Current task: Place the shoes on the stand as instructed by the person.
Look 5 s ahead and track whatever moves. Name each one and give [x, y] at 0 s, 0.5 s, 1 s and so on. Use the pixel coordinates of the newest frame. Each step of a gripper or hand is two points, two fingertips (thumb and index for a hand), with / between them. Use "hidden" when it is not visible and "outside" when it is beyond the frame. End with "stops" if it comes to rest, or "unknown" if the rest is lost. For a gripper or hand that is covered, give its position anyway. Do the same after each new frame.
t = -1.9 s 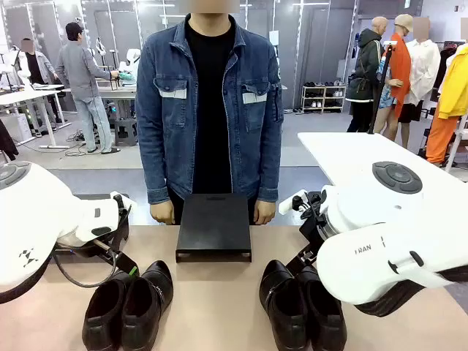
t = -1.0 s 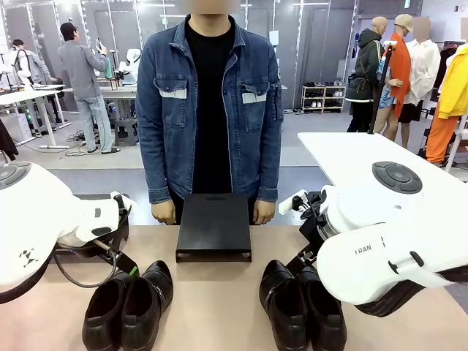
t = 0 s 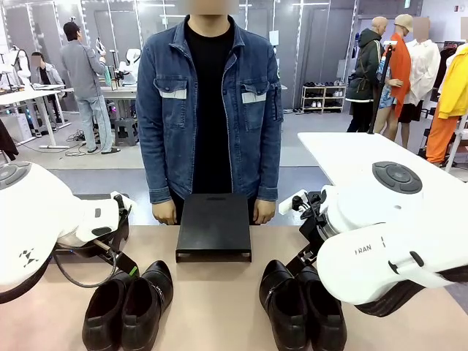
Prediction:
hand on the left: [175, 221]/[171, 224] [173, 221]/[169, 224] [173, 221]/[168, 224] [173, 221]/[168, 224] [173, 221]/[169, 224] [173, 221]/[169, 224] [174, 221]/[170, 224] [176, 221]/[171, 224] [167, 181]/[163, 184] [152, 115]/[148, 117] [137, 48]/[134, 50]
hand on the right: [254, 219]/[258, 223] [254, 219]/[257, 223] [253, 219]/[257, 223] [253, 219]/[256, 223] [252, 219]/[256, 223] [252, 219]/[256, 223] [253, 219]/[257, 223] [254, 219]/[258, 223] [258, 220]/[261, 223] [262, 220]/[266, 223] [266, 220]/[270, 224]
robot's left gripper: [131, 271]/[108, 254] [131, 271]/[108, 254] [131, 271]/[108, 254] [127, 263]/[104, 248] [116, 247]/[100, 240] [2, 218]/[16, 236] outside outside outside stops
robot's right gripper: [317, 252]/[292, 270] [317, 252]/[292, 270] [317, 252]/[292, 270] [314, 240]/[288, 255] [323, 232]/[302, 238] [399, 227]/[401, 208] [462, 247]/outside stops

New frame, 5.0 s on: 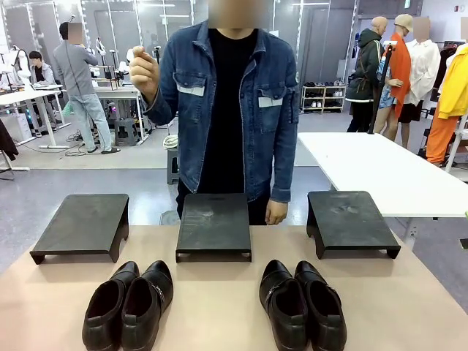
hand on the left: [137, 48]/[134, 50] [160, 101]/[158, 109] [184, 154]/[183, 169] [199, 174]/[197, 192] [208, 173]/[204, 190] stops
hand on the right: [266, 220]/[270, 224] [260, 218]/[263, 221] [253, 215]/[257, 219] [255, 216]/[259, 219] [268, 215]/[271, 219] [269, 216]/[272, 220] stops
robot's left gripper: outside outside outside outside outside [78, 250]/[47, 251] [117, 262]/[78, 258] [128, 279]/[89, 278] [138, 288]/[100, 288] [140, 300]/[103, 300] [133, 307]/[121, 307]

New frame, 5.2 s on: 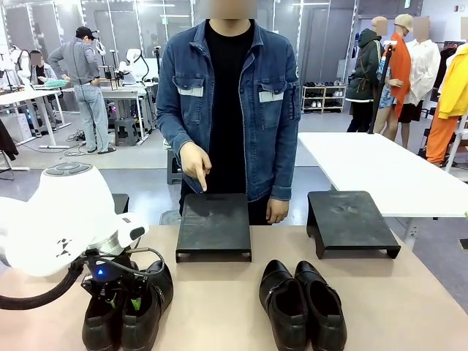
pair of black leather shoes: [127, 309] [127, 309] [127, 309] [126, 302] [133, 271] [156, 234] [189, 206] [205, 202] [212, 206] [213, 210] [214, 213]
hand on the left: [208, 173]/[205, 190] [208, 172]/[205, 190] [208, 172]/[205, 190] [208, 172]/[205, 190] [209, 171]/[206, 189] [211, 168]/[207, 188] [214, 165]/[211, 186] [218, 166]/[217, 185] [219, 170]/[217, 189] [214, 172]/[212, 190] [210, 173]/[207, 191]
hand on the right: [266, 219]/[270, 222] [266, 219]/[270, 222] [266, 219]/[270, 222] [266, 219]/[270, 222] [267, 218]/[270, 222] [268, 218]/[271, 222] [270, 217]/[273, 221] [275, 214]/[278, 218] [279, 213]/[282, 217] [275, 213]/[278, 217] [272, 213]/[275, 218]
robot's left gripper: [134, 306]/[122, 307] [128, 306]/[125, 306] [128, 306]/[125, 306] [128, 303]/[125, 303] [126, 272]/[122, 272] [159, 224]/[156, 225] [190, 202]/[187, 203] [205, 202]/[202, 202] [213, 204]/[210, 204] [214, 210]/[212, 210] [220, 211]/[206, 211]

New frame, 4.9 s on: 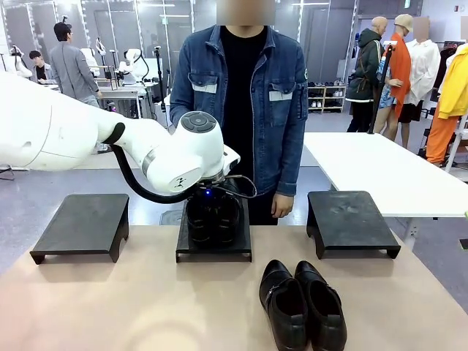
hand on the left: [211, 173]/[208, 191] [210, 174]/[207, 191] [210, 175]/[207, 192] [210, 179]/[206, 194] [208, 186]/[205, 197] [206, 195]/[202, 201] [205, 202]/[199, 206] [213, 205]/[209, 210] [209, 203]/[205, 208] [199, 200]/[194, 204] [182, 185]/[177, 190]
hand on the right: [272, 213]/[275, 217] [271, 214]/[274, 219] [273, 216]/[276, 220] [276, 217]/[279, 222] [279, 217]/[282, 222] [282, 218]/[285, 222] [287, 217]/[290, 222] [290, 217]/[293, 222] [287, 218]/[290, 222] [279, 220]/[282, 223] [270, 220]/[273, 224]
robot's left gripper: [217, 211]/[209, 211] [226, 206]/[203, 206] [228, 199]/[199, 199] [228, 200]/[198, 200] [228, 200]/[198, 200] [228, 199]/[198, 200] [216, 182]/[185, 186] [151, 182]/[123, 196] [70, 199]/[60, 221] [36, 230]/[40, 255] [41, 232]/[46, 258]

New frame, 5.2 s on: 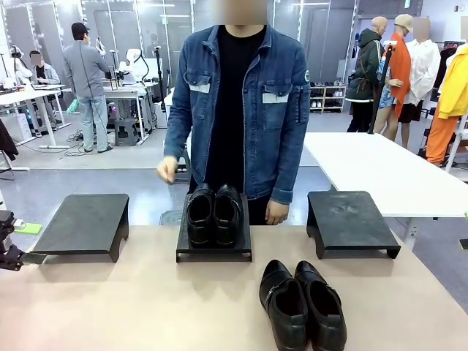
hand on the left: [174, 178]/[170, 184] [149, 175]/[134, 184] [124, 172]/[98, 185] [121, 171]/[95, 184] [126, 169]/[99, 182] [130, 166]/[103, 177] [132, 165]/[105, 176] stops
hand on the right: [266, 219]/[269, 224] [260, 217]/[263, 221] [254, 214]/[257, 218] [251, 216]/[255, 221] [256, 217]/[260, 221] [265, 216]/[268, 220] [268, 217]/[272, 221] stops
robot's left gripper: [39, 232]/[44, 258] [39, 233]/[44, 259] [39, 233]/[44, 259] [39, 233]/[44, 259] [39, 233]/[44, 259] [75, 194]/[70, 222] [169, 180]/[137, 203] [256, 226]/[206, 232] [304, 249]/[253, 251] [348, 267]/[297, 270] [337, 282]/[291, 284]

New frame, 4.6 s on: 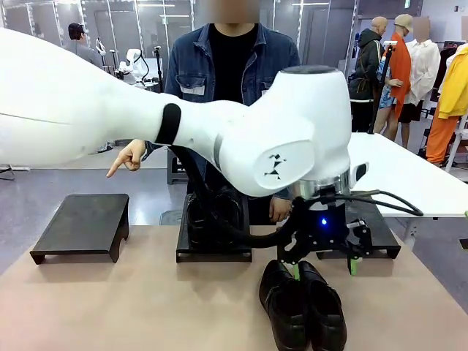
pair of black leather shoes: [303, 308] [303, 308] [303, 308] [303, 308] [303, 308] [303, 308] [303, 305] [297, 273] [257, 229] [187, 210] [109, 204]
hand on the left: [135, 164]/[107, 177] [135, 165]/[108, 177] outside outside outside outside outside [137, 162]/[110, 175] [137, 161]/[111, 175] [139, 161]/[114, 173] [141, 160]/[117, 170]
robot's left gripper: [351, 272]/[300, 274] [334, 283]/[288, 284] [330, 291]/[287, 291] [328, 297]/[287, 298] [307, 311]/[303, 311] [309, 313]/[304, 313] [308, 312]/[305, 312] [304, 282]/[301, 281] [264, 217]/[261, 217] [162, 196]/[159, 196] [55, 196]/[53, 195]

